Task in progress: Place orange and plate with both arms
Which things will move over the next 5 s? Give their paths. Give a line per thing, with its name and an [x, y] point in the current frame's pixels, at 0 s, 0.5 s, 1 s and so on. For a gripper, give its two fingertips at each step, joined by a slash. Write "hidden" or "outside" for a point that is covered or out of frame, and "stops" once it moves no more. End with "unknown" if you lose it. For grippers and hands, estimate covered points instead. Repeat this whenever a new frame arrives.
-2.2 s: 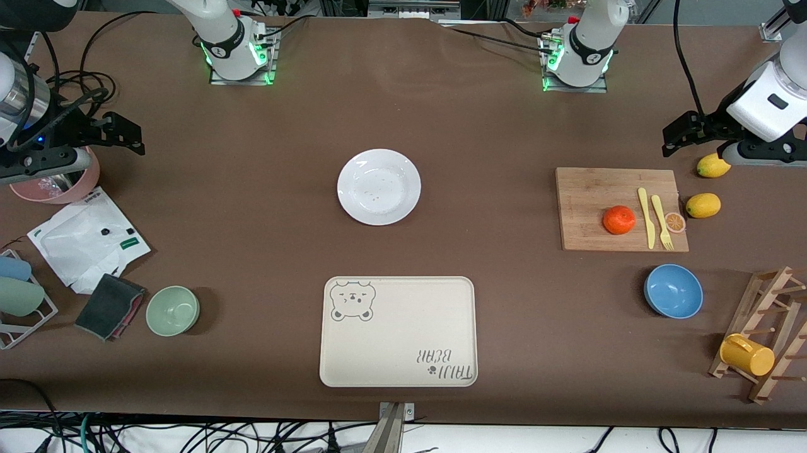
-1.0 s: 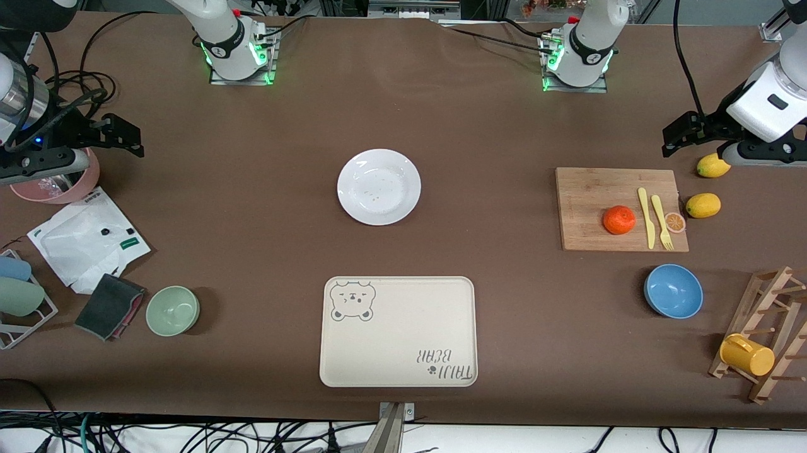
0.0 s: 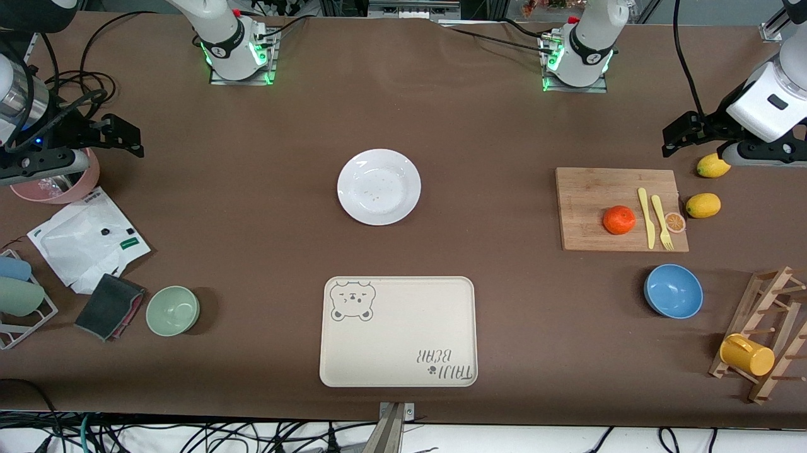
orange: [619, 220] [619, 220] [619, 220] [619, 220] [619, 220] [619, 220] [619, 220] [619, 220] [620, 220] [606, 221] [554, 213]
robot's left gripper: [665, 152]/[715, 154] [662, 145]/[712, 147] [641, 160]/[686, 163] [627, 216]/[667, 217] [624, 228]/[661, 227] [604, 225]/[637, 225] [604, 220]/[637, 221] [604, 219]/[636, 219] [605, 221]/[632, 222] [605, 221]/[634, 222] [539, 215]/[568, 217]

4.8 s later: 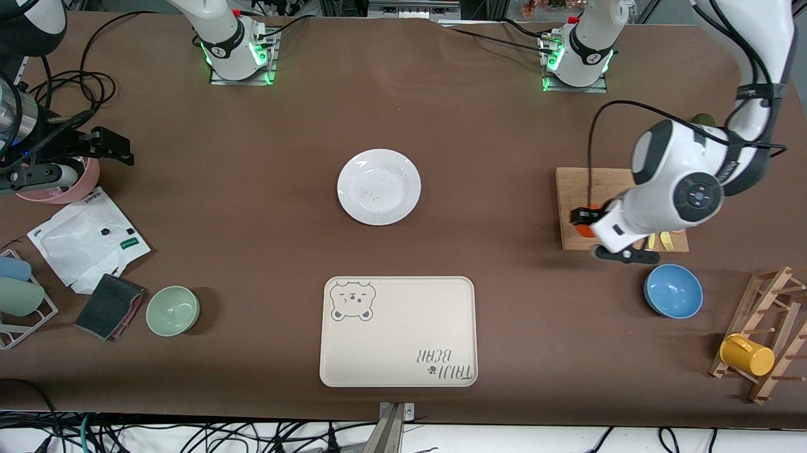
orange: [590, 221] [499, 201] hidden hidden hidden hidden [381, 180] stops
robot's left gripper: [576, 220]/[606, 223] [486, 203]/[516, 202] [412, 182]/[440, 178] [369, 175]/[395, 169] [370, 181]/[395, 177] [368, 188]/[399, 182] [426, 203]/[461, 192] [513, 211]/[554, 206] [628, 183]/[674, 192] [671, 159]/[723, 168] [662, 146]/[711, 155]
robot's right gripper: [83, 168]/[130, 161] [81, 166]/[129, 159] [81, 170]/[128, 163] [79, 171]/[126, 165] [79, 171]/[126, 165] [79, 171]/[126, 165] [84, 175]/[131, 169] [104, 178]/[149, 170] [165, 189]/[203, 178] [231, 209]/[260, 197] [284, 204]/[307, 194]

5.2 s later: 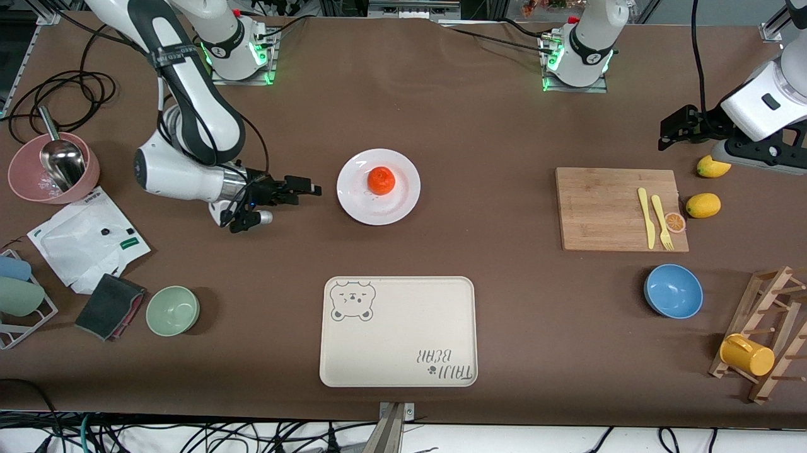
orange: [381, 180] [381, 180] [381, 180] [381, 180] [381, 180] [381, 180] [381, 180] [381, 180] [380, 182] [384, 198] [388, 214]
white plate: [378, 186] [378, 186] [378, 186] [378, 186] [378, 186] [378, 186] [378, 186] [378, 186] [378, 188] [381, 204] [384, 220]
robot's right gripper: [298, 200]/[319, 192] [315, 200]/[333, 192] [326, 198]/[342, 192] [330, 197]/[345, 191] [336, 196]/[347, 191] [338, 194]/[347, 189] [340, 193]/[348, 189] [343, 191]/[349, 188] [345, 190]/[348, 189] [347, 189]/[348, 188] [349, 200]/[350, 200]

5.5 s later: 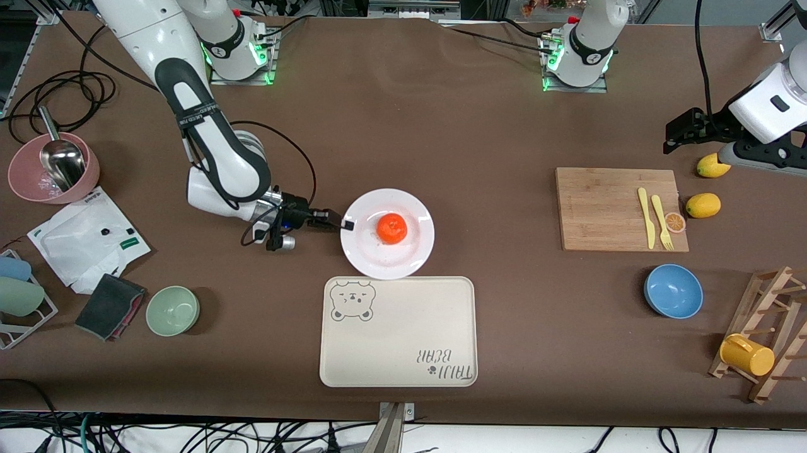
orange: [392, 229] [401, 275] [408, 302] [408, 310] stops
white plate: [387, 234] [396, 279] [403, 306] [403, 314] stops
robot's left gripper: [666, 149]/[716, 158] [667, 149]/[716, 158] [667, 149]/[716, 158] [667, 149]/[716, 158] [667, 149]/[716, 158] [667, 149]/[716, 158] [667, 149]/[716, 158] [669, 149]/[718, 157] [663, 148]/[711, 156] [640, 133]/[686, 144] [620, 126]/[663, 139]
robot's right gripper: [352, 227]/[353, 227] [360, 269]/[361, 269] [368, 297]/[369, 297] [372, 300]/[373, 300] [364, 303]/[367, 304] [355, 303]/[362, 303] [340, 287]/[348, 287] [300, 248]/[313, 246] [217, 216]/[244, 206] [136, 173]/[179, 158] [103, 161]/[151, 147]

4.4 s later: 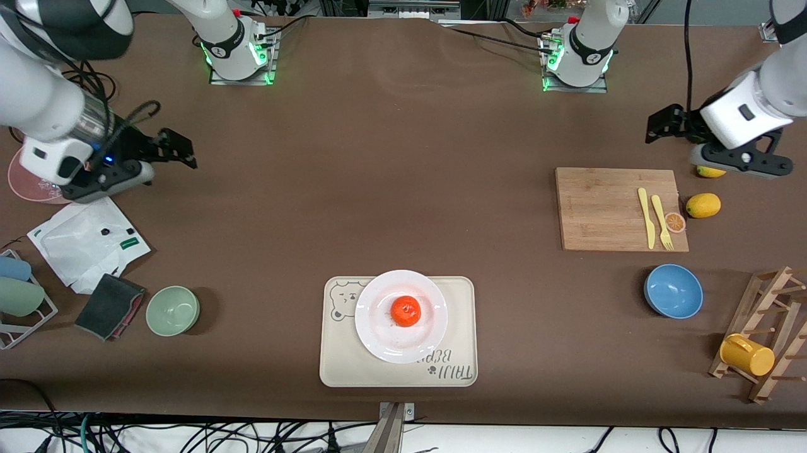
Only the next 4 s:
robot's left gripper: [650, 138]/[696, 148] [621, 124]/[665, 137] [628, 124]/[674, 138] [652, 135]/[702, 148] [648, 152]/[698, 164] [659, 152]/[709, 163] [666, 161]/[714, 170] [684, 157]/[733, 164] [680, 155]/[730, 163]
robot's right gripper: [152, 181]/[193, 166] [103, 162]/[152, 148] [99, 159]/[148, 145] [90, 160]/[139, 148] stops

